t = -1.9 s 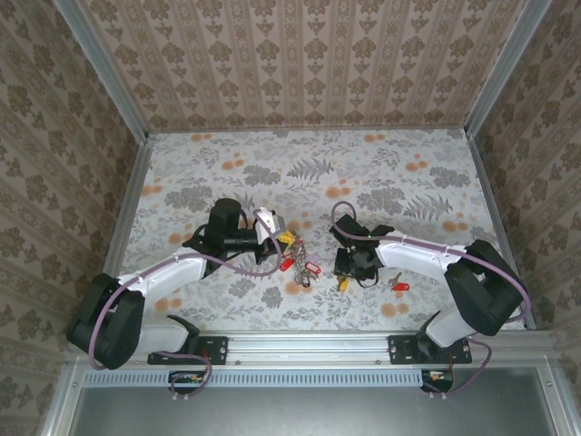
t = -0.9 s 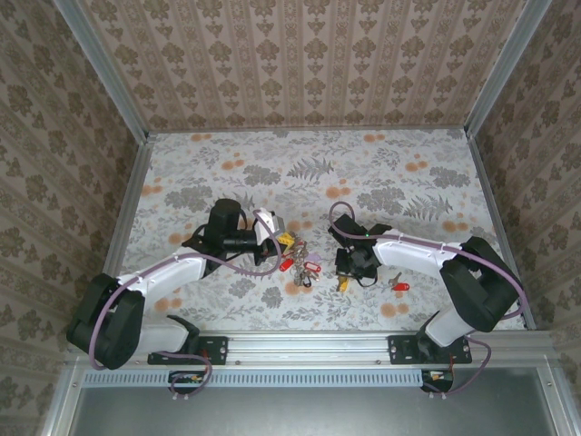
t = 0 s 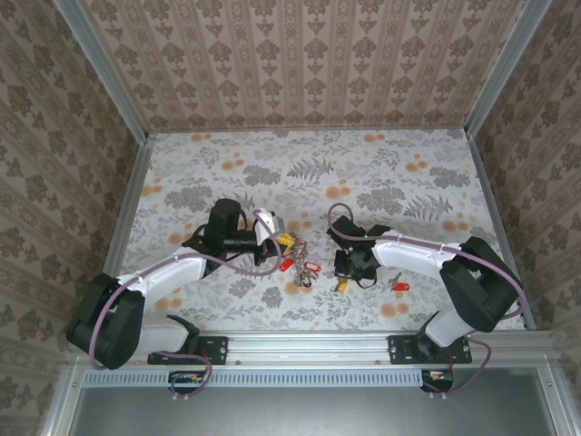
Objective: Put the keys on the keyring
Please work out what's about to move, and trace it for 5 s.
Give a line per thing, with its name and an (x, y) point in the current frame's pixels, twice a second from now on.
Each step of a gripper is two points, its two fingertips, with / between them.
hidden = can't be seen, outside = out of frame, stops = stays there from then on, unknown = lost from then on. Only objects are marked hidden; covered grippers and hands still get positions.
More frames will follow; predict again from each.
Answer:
yellow-tagged key: (340, 285) (340, 285) (340, 285) (340, 285) (340, 285) (341, 280) (340, 257) (326, 250) (312, 244) (304, 236) (305, 233)
robot's right gripper: (345, 274)/(347, 275) (344, 274)/(348, 275) (344, 275)/(347, 275) (344, 275)/(347, 275) (344, 274)/(348, 275) (346, 275)/(347, 275) (340, 248)/(341, 248) (324, 249)/(325, 248) (307, 241)/(307, 240) (297, 239)/(297, 238) (299, 234)/(300, 233)

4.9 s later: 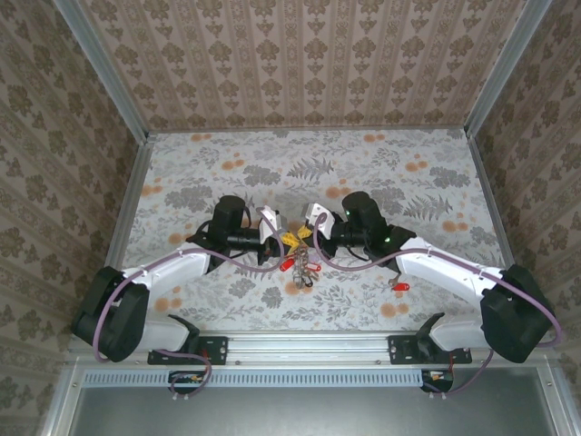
yellow-tagged key: (303, 233) (312, 232) (310, 240) (308, 239) (306, 237) (304, 236) (303, 235) (307, 233) (317, 229) (328, 225) (328, 229)
robot's right gripper: (299, 234)/(299, 233) (308, 232)/(309, 231) (306, 241)/(306, 240) (302, 239)/(302, 238) (301, 238)/(301, 238) (299, 238)/(299, 237) (298, 235)/(298, 234) (304, 233)/(304, 232) (307, 233)/(309, 231) (315, 234)/(320, 229) (323, 239)/(328, 229)

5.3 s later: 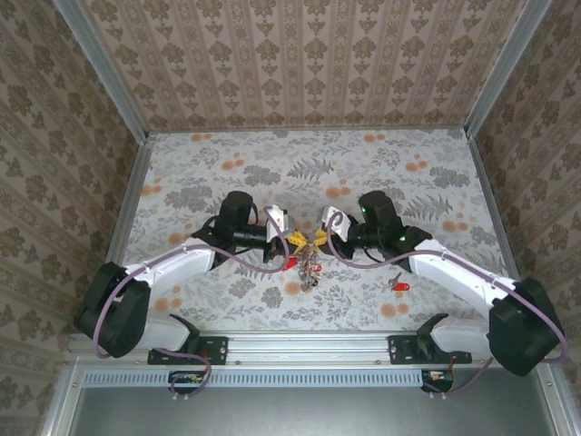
robot's left gripper: (305, 243)/(305, 243) (305, 244)/(305, 244) (306, 244)/(306, 244) (306, 244)/(306, 244) (306, 243)/(306, 243) (311, 239)/(311, 244) (311, 242)/(311, 247) (313, 243)/(313, 243) stops

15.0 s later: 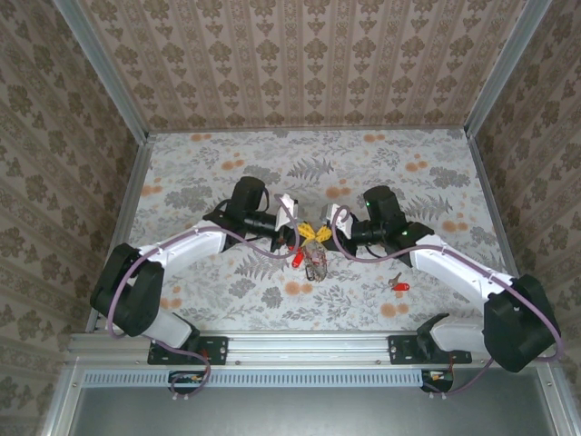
yellow-tagged key: (322, 234) (323, 236) (323, 238) (324, 239) (327, 237) (329, 235) (330, 235) (329, 238) (329, 240) (332, 237) (334, 235)
robot's right gripper: (316, 240)/(316, 238) (317, 240)/(317, 240) (318, 243)/(318, 242) (319, 242)/(319, 241) (323, 242)/(324, 237) (321, 240)/(322, 236) (323, 239)/(323, 238) (323, 242)/(323, 241) (324, 243)/(324, 242) (326, 243)/(327, 238) (329, 238)/(330, 233)

